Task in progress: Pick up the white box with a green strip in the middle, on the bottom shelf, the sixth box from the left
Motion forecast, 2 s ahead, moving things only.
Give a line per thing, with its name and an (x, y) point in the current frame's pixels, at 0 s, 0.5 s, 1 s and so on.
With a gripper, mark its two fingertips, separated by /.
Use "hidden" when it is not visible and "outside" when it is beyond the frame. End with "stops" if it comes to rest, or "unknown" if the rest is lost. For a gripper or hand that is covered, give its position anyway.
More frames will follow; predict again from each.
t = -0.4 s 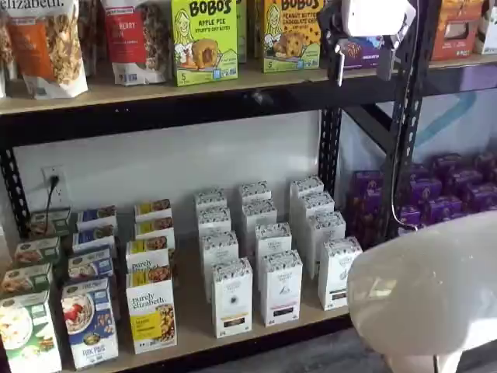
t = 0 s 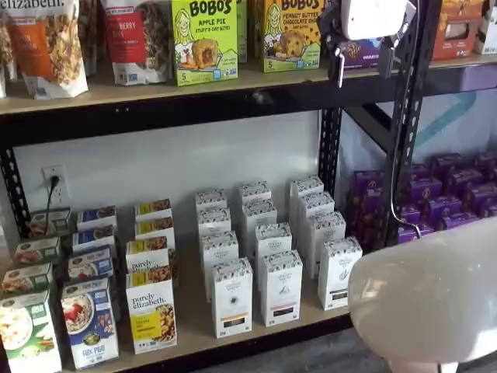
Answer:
robot gripper: (340, 86)/(386, 78) (335, 119)/(377, 106) (323, 172)/(363, 159) (315, 219)/(350, 208) (310, 250)/(345, 239)

